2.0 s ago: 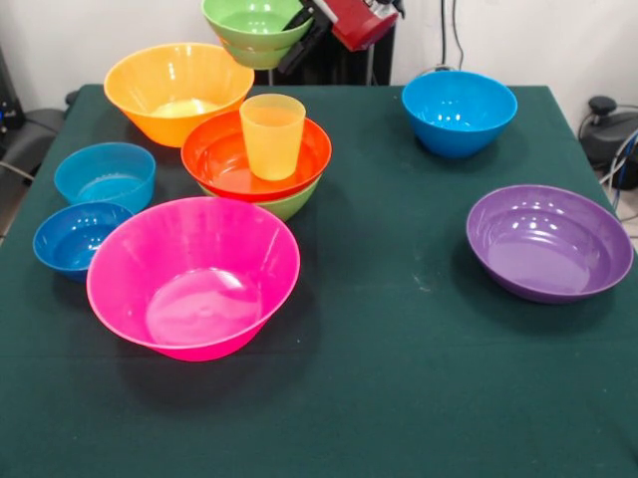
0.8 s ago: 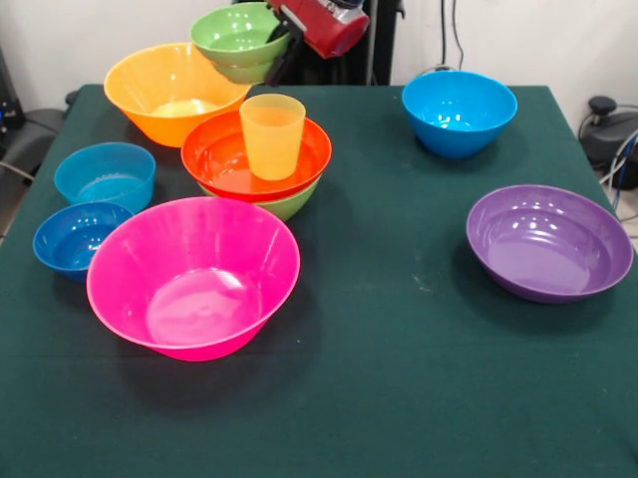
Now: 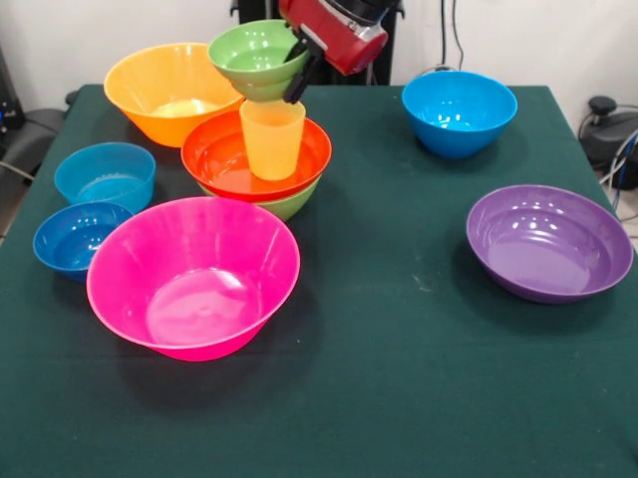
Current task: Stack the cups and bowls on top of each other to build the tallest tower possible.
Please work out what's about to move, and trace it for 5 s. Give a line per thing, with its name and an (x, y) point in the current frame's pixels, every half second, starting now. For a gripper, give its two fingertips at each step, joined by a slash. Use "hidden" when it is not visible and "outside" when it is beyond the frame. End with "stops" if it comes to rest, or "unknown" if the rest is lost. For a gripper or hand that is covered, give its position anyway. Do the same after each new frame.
small green bowl: (258, 60) (270, 86) (279, 95) (272, 94) (276, 91) (276, 84) (275, 73) (269, 70) (266, 61) (264, 47) (261, 48)
gripper: (284, 93)/(284, 93) (296, 119)/(296, 119) (306, 130)/(306, 130) (298, 130)/(298, 130) (301, 128)/(301, 128) (302, 122)/(302, 122) (300, 109)/(300, 109) (293, 105)/(293, 105) (290, 101)/(290, 101) (288, 86)/(288, 86) (285, 83)/(285, 83)

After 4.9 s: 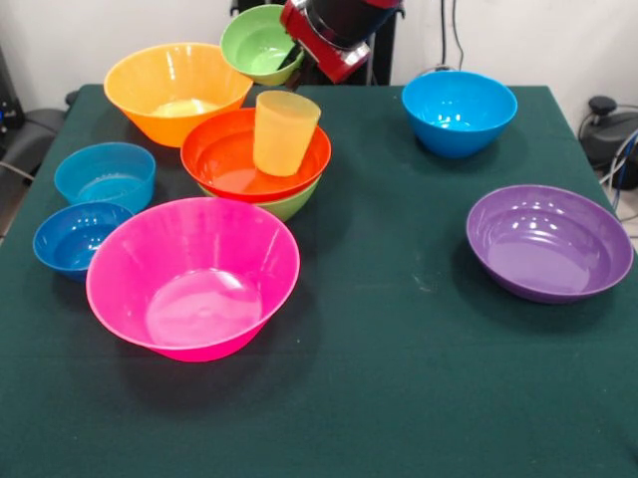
small green bowl: (262, 45) (257, 55) (256, 62) (251, 65) (255, 68) (262, 71) (267, 65) (270, 55) (275, 59) (279, 68) (280, 71)
translucent yellow-orange cup: (284, 132) (272, 141) (269, 147) (267, 151) stops
gripper: (286, 83)/(286, 83) (282, 93)/(282, 93) (281, 100)/(281, 100) (276, 104)/(276, 104) (280, 107)/(280, 107) (287, 111)/(287, 111) (294, 106)/(294, 106) (297, 91)/(297, 91) (303, 97)/(303, 97) (310, 109)/(310, 109) (312, 115)/(312, 115)

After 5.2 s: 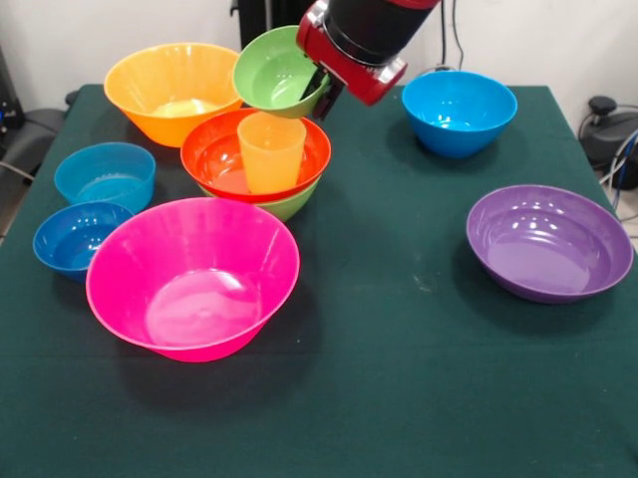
small green bowl: (280, 72) (286, 70) (288, 71) (278, 73) (263, 84) (260, 101) (264, 108) (264, 109) (267, 109) stops
gripper: (313, 113)/(313, 113) (320, 111)/(320, 111) (320, 112)/(320, 112) (309, 114)/(309, 114) (287, 118)/(287, 118) (294, 141)/(294, 141) (296, 145)/(296, 145) (296, 144)/(296, 144) (300, 144)/(300, 144) (306, 147)/(299, 142) (320, 155)/(289, 135)

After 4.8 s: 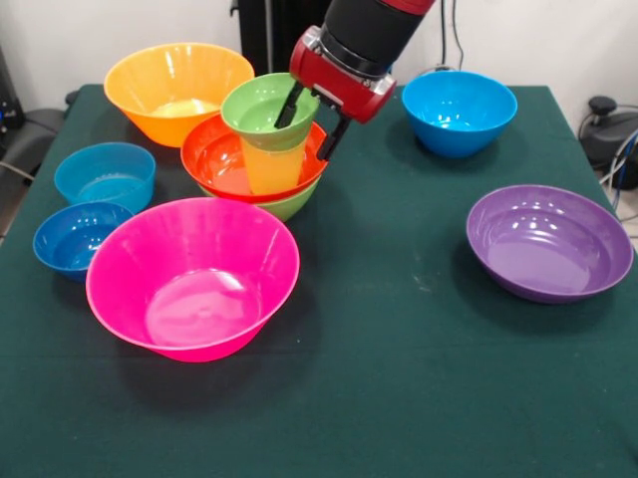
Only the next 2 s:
gripper: (311, 151)/(294, 139) (320, 155)/(290, 135) (320, 152)/(290, 131) (316, 121)/(285, 98) (312, 89)/(281, 63)

